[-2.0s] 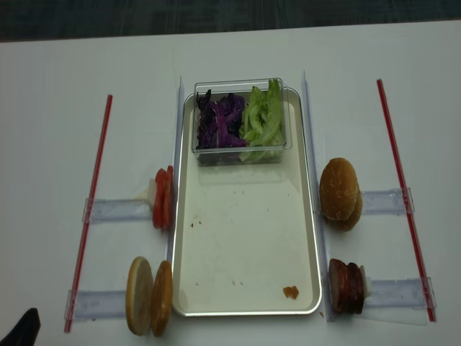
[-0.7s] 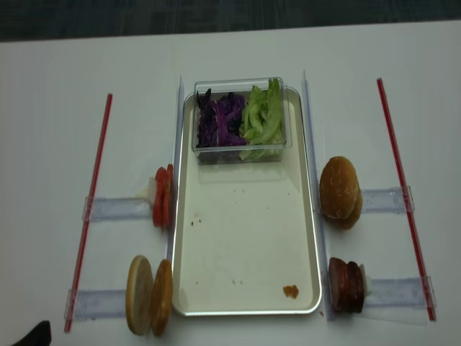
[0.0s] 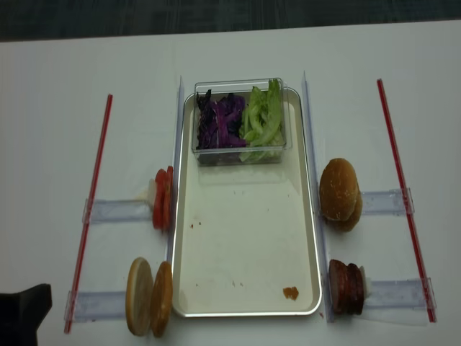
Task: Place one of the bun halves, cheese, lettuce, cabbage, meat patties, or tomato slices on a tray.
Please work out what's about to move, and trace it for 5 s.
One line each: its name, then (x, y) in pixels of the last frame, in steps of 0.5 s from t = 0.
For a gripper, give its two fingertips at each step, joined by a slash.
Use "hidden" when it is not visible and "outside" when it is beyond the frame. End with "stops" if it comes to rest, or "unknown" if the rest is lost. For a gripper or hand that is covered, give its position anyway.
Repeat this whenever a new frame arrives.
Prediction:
robot's left gripper: outside/(30, 267) outside/(47, 227) (23, 226)/(68, 224) (37, 228)/(80, 228) (71, 243)/(112, 246) (100, 260)/(141, 266) (125, 262)/(167, 269) (132, 266)/(174, 273) (136, 262)/(177, 269) (146, 263)/(187, 269) (154, 263)/(194, 269)

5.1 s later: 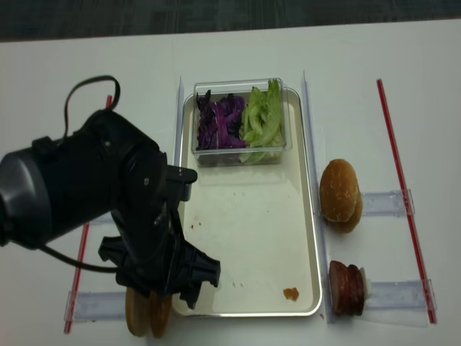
plain bun half: (161, 298) (161, 298) (153, 299) (151, 293) (166, 277) (191, 258) (214, 244) (229, 234) (237, 228) (246, 222) (248, 221)
robot's left gripper: (154, 264)/(193, 271) (158, 266)/(183, 269) (150, 267)/(160, 269) (147, 266)/(156, 268) (173, 233)/(182, 234) (179, 222)/(187, 223) (215, 215)/(223, 216) (245, 206)/(252, 205) (253, 186)/(258, 185) (262, 185)/(266, 183) (260, 191)/(264, 189)

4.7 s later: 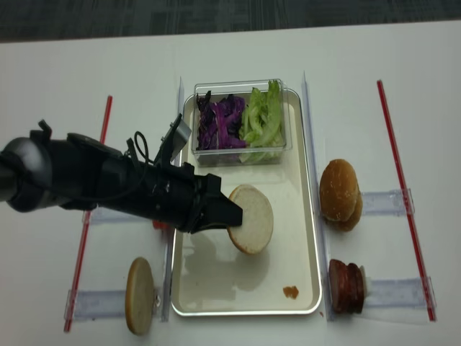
plain bun half: (250, 219) (247, 223) (245, 226) (245, 226) (243, 226) (241, 230) (246, 236) stops
robot's left gripper: (265, 191)/(268, 189) (258, 193)/(262, 190) (259, 197)/(263, 195) (259, 197)/(263, 195) (257, 198)/(261, 194) (256, 201)/(259, 197) (260, 207)/(264, 203) (260, 207)/(264, 203) (258, 209)/(267, 199) stops

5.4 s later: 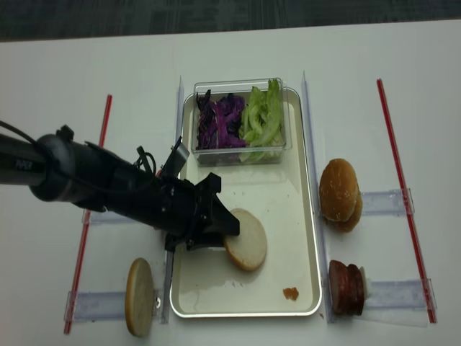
robot's left gripper: (255, 210)/(265, 200) (247, 210)/(258, 202) (230, 201)/(243, 194) (198, 190)/(214, 185) (165, 150)/(184, 146) (117, 140)/(138, 139) (62, 164)/(84, 163) (22, 208)/(46, 205) outside/(21, 241) outside outside/(1, 297)

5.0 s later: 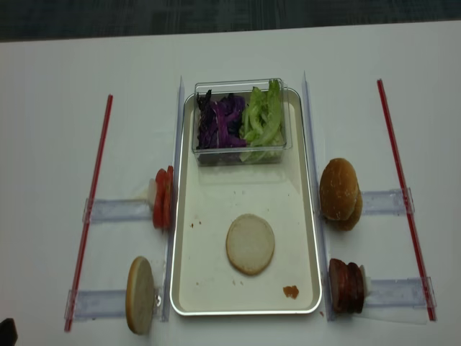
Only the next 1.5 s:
robot's left gripper: outside outside/(14, 288) stops

